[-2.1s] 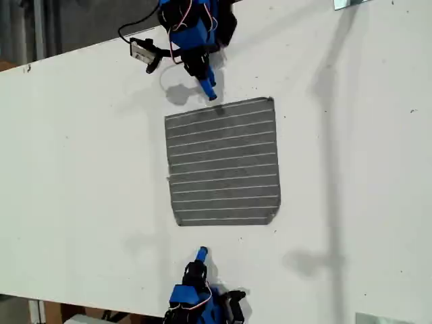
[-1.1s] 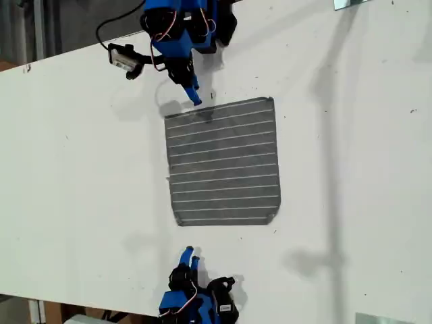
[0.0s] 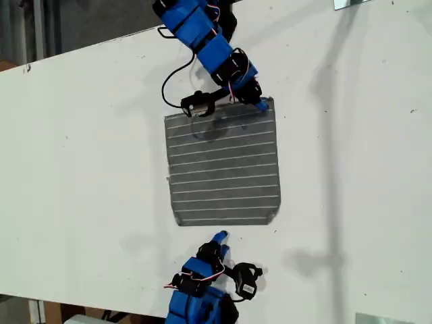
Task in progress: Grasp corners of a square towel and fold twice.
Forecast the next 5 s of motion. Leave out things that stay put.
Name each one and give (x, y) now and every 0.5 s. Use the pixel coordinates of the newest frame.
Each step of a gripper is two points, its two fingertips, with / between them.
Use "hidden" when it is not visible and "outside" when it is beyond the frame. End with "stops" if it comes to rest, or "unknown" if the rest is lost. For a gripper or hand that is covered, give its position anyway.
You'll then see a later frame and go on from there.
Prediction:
gray striped towel: (223, 164) (224, 163) (225, 162) (225, 162) (226, 163) (226, 164) (222, 166) (205, 167) (195, 168) (192, 171) (190, 173)
right gripper: (266, 109)/(260, 99) (267, 111)/(264, 101) (267, 111)/(265, 105) (268, 110)/(266, 105) (267, 110)/(265, 106) (265, 110)/(264, 106) (248, 115)/(248, 110) (210, 120)/(210, 116) (189, 120)/(189, 117) (185, 124)/(186, 120) (185, 124)/(186, 121)
left gripper: (225, 233)/(227, 247) (228, 232)/(229, 246) (236, 229)/(236, 244) (262, 212)/(260, 223) (267, 212)/(265, 220) (271, 213)/(269, 219) (262, 213)/(262, 218) (220, 212)/(221, 216) (198, 215)/(197, 220) (192, 218)/(192, 222) (191, 220)/(190, 224)

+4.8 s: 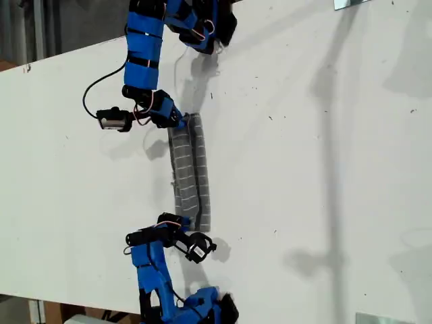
gray striped towel: (190, 173) (190, 173) (190, 173) (190, 173) (185, 154) (184, 133) (181, 132) (182, 146) (182, 148) (181, 150) (180, 152)
right gripper: (184, 126)/(184, 122) (188, 122)/(189, 119) (189, 130)/(185, 109) (194, 133)/(187, 106) (190, 112)/(187, 101) (190, 90)/(190, 84) (170, 102)/(171, 98) (172, 150)/(172, 146) (183, 161)/(182, 156) (186, 174)/(180, 161) (172, 149)/(167, 133)
left gripper: (189, 220)/(188, 224) (193, 220)/(193, 224) (185, 210)/(185, 236) (185, 219)/(191, 249) (189, 228)/(197, 256) (191, 229)/(201, 256) stops

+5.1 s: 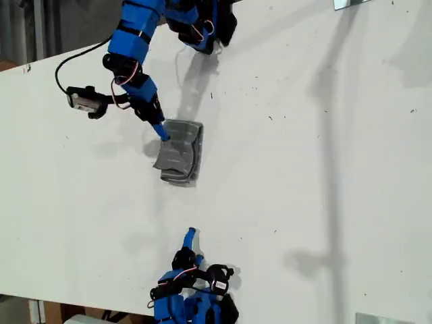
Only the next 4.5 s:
right gripper: (167, 139)/(163, 123) (188, 142)/(182, 127) (197, 156)/(189, 142) (193, 159)/(186, 140) (193, 150)/(188, 131) (195, 114)/(193, 98) (196, 95)/(198, 85) (196, 99)/(200, 87) (193, 99)/(198, 87) (192, 99)/(196, 87)
left gripper: (192, 229)/(201, 257) (192, 229)/(200, 256) (192, 229)/(200, 256) (191, 229)/(200, 256) (191, 228)/(200, 255) (191, 228)/(200, 255) (188, 230)/(198, 254) (192, 235)/(200, 253) (211, 238)/(212, 252) (226, 241)/(222, 251)

